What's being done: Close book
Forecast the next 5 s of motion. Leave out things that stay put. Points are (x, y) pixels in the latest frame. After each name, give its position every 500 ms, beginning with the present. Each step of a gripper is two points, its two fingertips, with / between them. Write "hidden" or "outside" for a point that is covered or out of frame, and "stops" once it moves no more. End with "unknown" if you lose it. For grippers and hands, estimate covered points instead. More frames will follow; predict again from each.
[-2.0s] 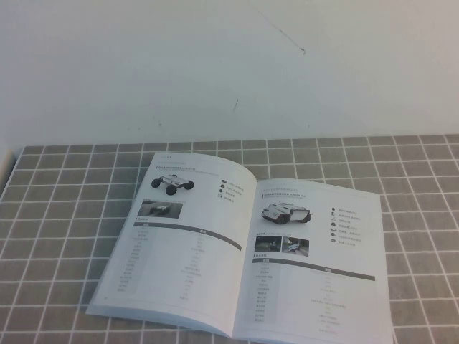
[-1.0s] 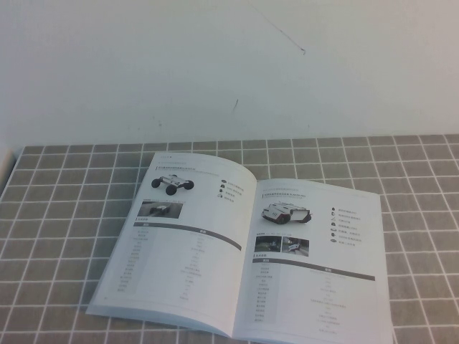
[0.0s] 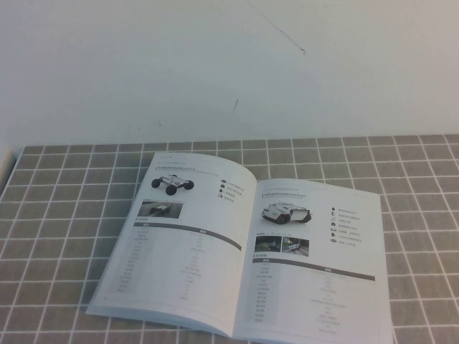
white robot catalogue book: (244, 252) (244, 252) (244, 252) (244, 252) (244, 252) (244, 252) (244, 252) (244, 252) (244, 252) (245, 251) (263, 249)
left gripper: outside outside outside outside (101, 246)/(103, 259) (115, 232)/(116, 244) (129, 218)/(129, 229) (132, 214)/(133, 224) (130, 217)/(129, 227) (133, 219)/(133, 229) (158, 212)/(157, 221)
right gripper: outside outside outside outside (349, 254)/(354, 266) (347, 257)/(354, 270) (348, 263)/(355, 274) stops

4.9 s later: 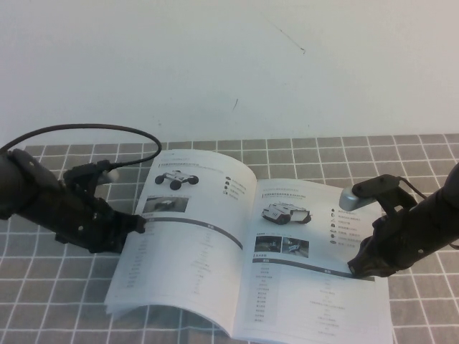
white robot catalogue book: (251, 248) (310, 254) (313, 260) (316, 263) stops
left gripper: (145, 220)/(144, 230) (209, 178)/(209, 187) (215, 168)/(215, 178) (185, 151)/(184, 164) (98, 164)/(97, 182) (63, 229)/(63, 242) (59, 275)/(57, 286) outside outside outside outside
right gripper: (349, 265)/(355, 275) (349, 265)/(355, 275) (402, 205)/(408, 216) outside outside outside outside outside outside outside outside

